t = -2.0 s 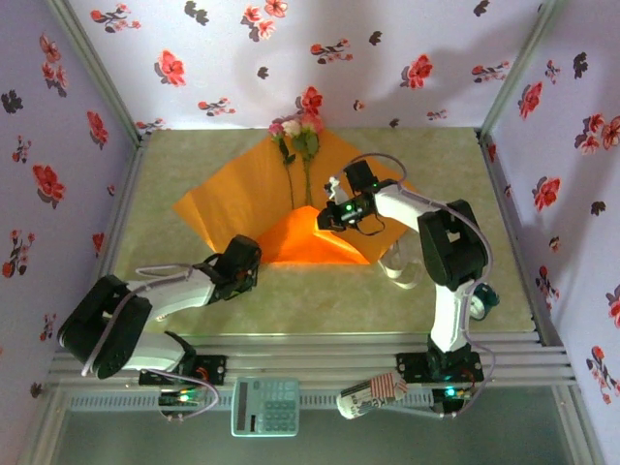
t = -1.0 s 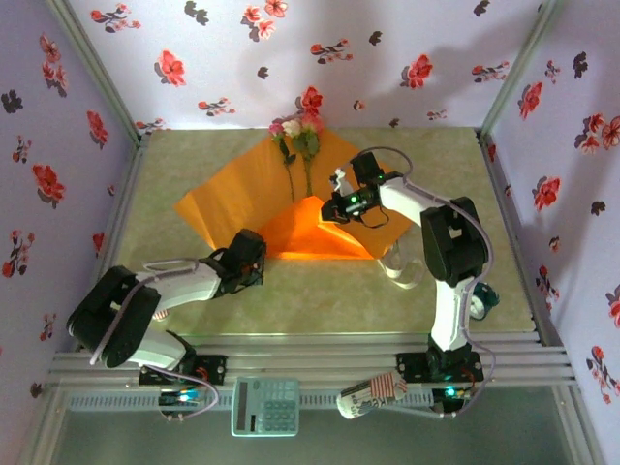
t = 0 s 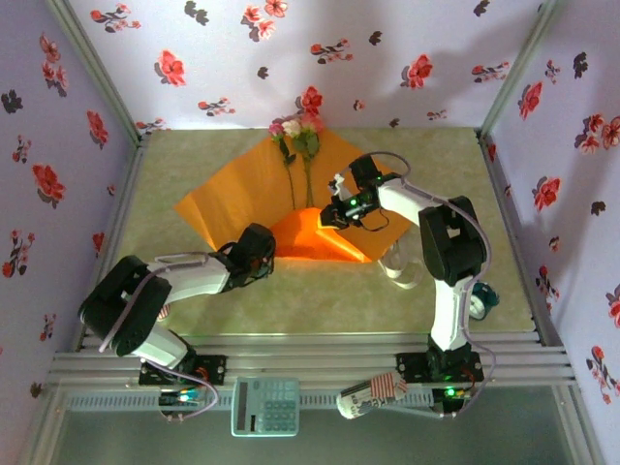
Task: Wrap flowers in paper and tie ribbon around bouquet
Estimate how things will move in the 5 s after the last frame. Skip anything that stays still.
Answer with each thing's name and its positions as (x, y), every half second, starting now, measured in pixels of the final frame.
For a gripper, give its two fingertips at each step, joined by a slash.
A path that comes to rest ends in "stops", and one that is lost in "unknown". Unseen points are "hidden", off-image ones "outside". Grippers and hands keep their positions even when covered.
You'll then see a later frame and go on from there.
robot's left gripper: (272, 255)/(273, 247) (272, 252)/(272, 252) (273, 252)/(273, 252) (276, 251)/(276, 251) (274, 252)/(274, 252) (274, 252)/(274, 252) (276, 252)/(276, 252) (276, 253)/(276, 253) (274, 255)/(274, 253) (263, 260)/(265, 250) (254, 262)/(255, 255)
robot's right gripper: (319, 226)/(320, 226) (332, 226)/(348, 235) (309, 253)/(316, 272) (293, 248)/(294, 260) (291, 253)/(292, 255) (309, 256)/(309, 257) (329, 259)/(329, 260) (346, 261)/(348, 265) (357, 265)/(357, 265) stops

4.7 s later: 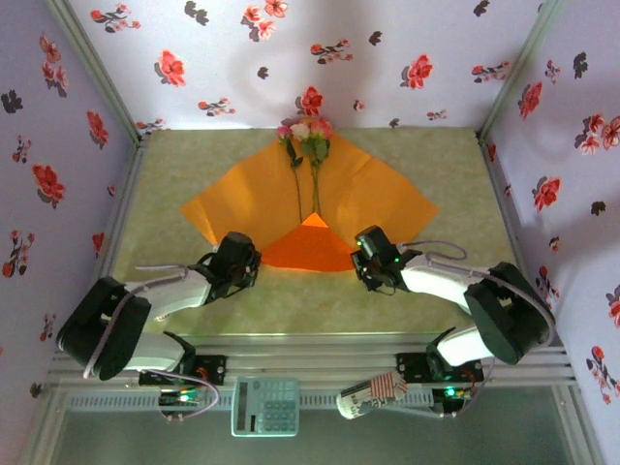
orange wrapping paper: (309, 202) (309, 202) (309, 202) (309, 203) (308, 204) (323, 202) (328, 204) (334, 205) (337, 206) (339, 206) (343, 206)
robot's left gripper: (257, 261)/(258, 257) (248, 264)/(251, 254) (247, 261)/(247, 261) (247, 262)/(247, 262) (248, 260)/(248, 260) (271, 249)/(271, 249) (279, 248)/(279, 248) (282, 249)/(282, 249) (288, 255)/(288, 255) (295, 258)/(295, 258) (303, 262)/(303, 262)
robot's right gripper: (359, 266)/(359, 266) (358, 266)/(359, 267) (354, 257)/(363, 270) (288, 269)/(289, 270) (283, 270)/(283, 270) (281, 272)/(282, 272) (286, 265)/(290, 267) (286, 256)/(286, 257) (309, 228)/(314, 237) (318, 213)/(328, 227) (329, 236)/(330, 237)

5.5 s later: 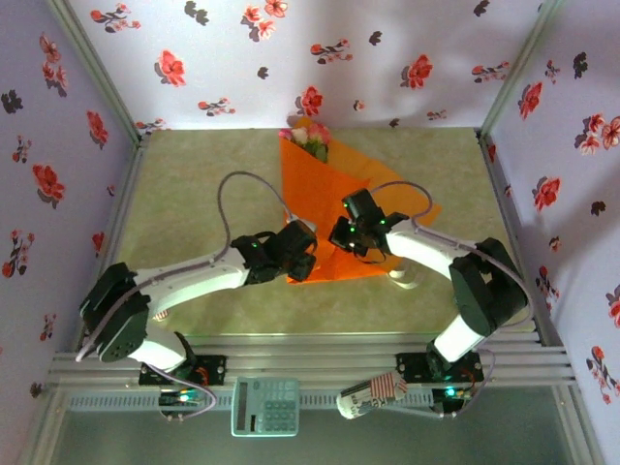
robot's left gripper: (291, 253)/(307, 261) (296, 258)/(304, 257) (301, 268)/(307, 267) (299, 273)/(305, 272) (284, 264)/(297, 260) (289, 269)/(299, 266) (292, 269)/(293, 269) (294, 266)/(294, 266) (297, 265)/(297, 265) (299, 260)/(299, 260) (299, 259)/(299, 259)
robot's right gripper: (334, 241)/(335, 241) (334, 246)/(334, 247) (335, 250)/(336, 250) (338, 252)/(338, 253) (338, 254)/(339, 254) (340, 255)/(340, 255) (340, 255)/(340, 255) (338, 259)/(353, 271) (322, 273)/(329, 292) (313, 268)/(316, 287) (317, 266)/(318, 274)

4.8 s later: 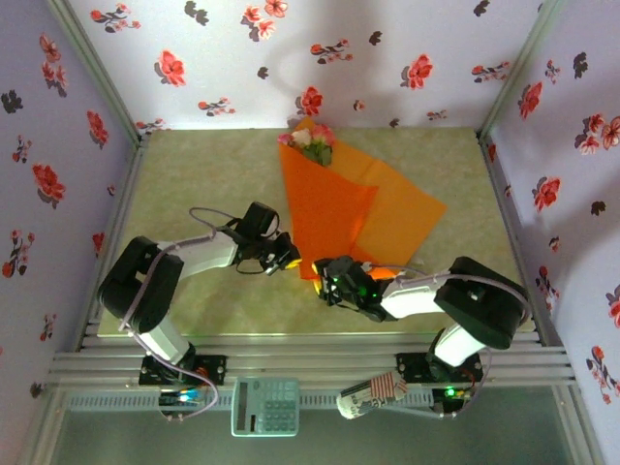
robot's left gripper: (300, 260)/(300, 260) (298, 258)/(298, 258) (293, 268)/(300, 260) (302, 265)/(302, 265) (298, 255)/(304, 249) (294, 247)/(300, 241) (297, 234)/(298, 233) (294, 220)/(296, 219) (292, 199)/(295, 195) (286, 179)/(288, 177) (280, 163)/(280, 162)
robot's right gripper: (315, 266)/(317, 279) (318, 268)/(318, 269) (317, 268)/(318, 269) (318, 267)/(318, 268) (318, 267)/(318, 268) (319, 267)/(319, 267) (319, 266)/(320, 267) (319, 266)/(319, 267) (317, 268)/(317, 269) stops

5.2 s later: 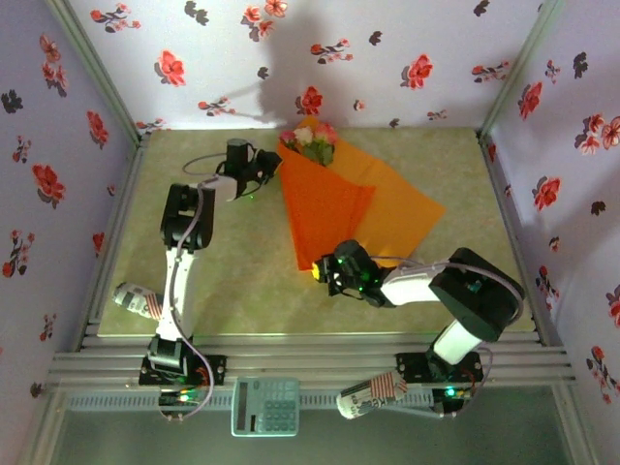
orange wrapping paper: (349, 201) (347, 203) (346, 203) (346, 203) (329, 203) (322, 206) stops
magenta flower with stem: (299, 178) (297, 180) (296, 180) (296, 180) (278, 182) (270, 183) stops
white flower with stem: (317, 176) (315, 178) (314, 178) (314, 178) (294, 180) (287, 180) stops
pink flower with stem: (327, 176) (325, 178) (325, 178) (325, 178) (305, 178) (297, 178) stops
robot's left gripper: (279, 162)/(280, 160) (270, 153)/(272, 148) (269, 162)/(274, 153) (278, 163)/(280, 159) (258, 168)/(258, 168) (236, 190)/(241, 181) (298, 253)/(300, 252) (292, 272)/(294, 271) stops
robot's right gripper: (314, 268)/(314, 268) (312, 272)/(312, 272) (312, 272)/(312, 272) (310, 272)/(311, 272) (298, 270)/(298, 271) (291, 267)/(299, 280) (365, 242)/(373, 258) (366, 269)/(376, 284) (352, 261)/(361, 274) (351, 259)/(359, 268) (349, 256)/(359, 265)

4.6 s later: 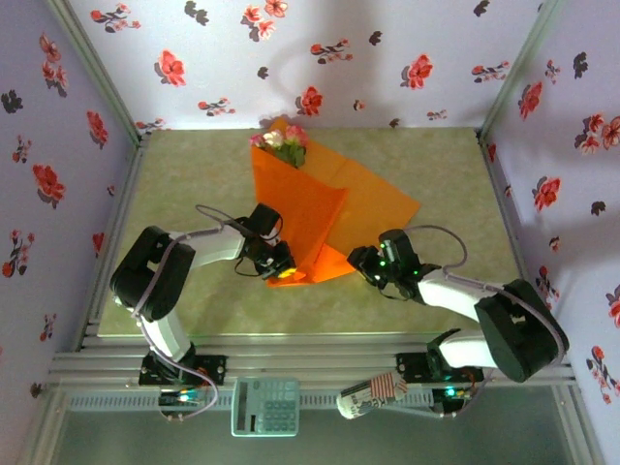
orange wrapping paper: (322, 204) (322, 204) (323, 206) (315, 202) (309, 198) (301, 199) (290, 202) stops
robot's left gripper: (292, 272)/(293, 271) (293, 272)/(294, 271) (294, 272)/(295, 271) (295, 272)/(297, 272) (296, 271)/(298, 270) (307, 272)/(308, 271) (308, 271)/(308, 270) (289, 253)/(291, 251) (269, 232)/(279, 218) (273, 235)/(286, 226) (273, 238)/(285, 231)
robot's right gripper: (350, 259)/(358, 267) (350, 258)/(359, 267) (355, 270)/(355, 270) (345, 258)/(346, 258) (331, 250)/(332, 250) (335, 254)/(335, 254) (309, 258)/(310, 258) (308, 261)/(309, 261) (302, 261)/(303, 261) (298, 264)/(299, 263) (300, 267)/(301, 266)

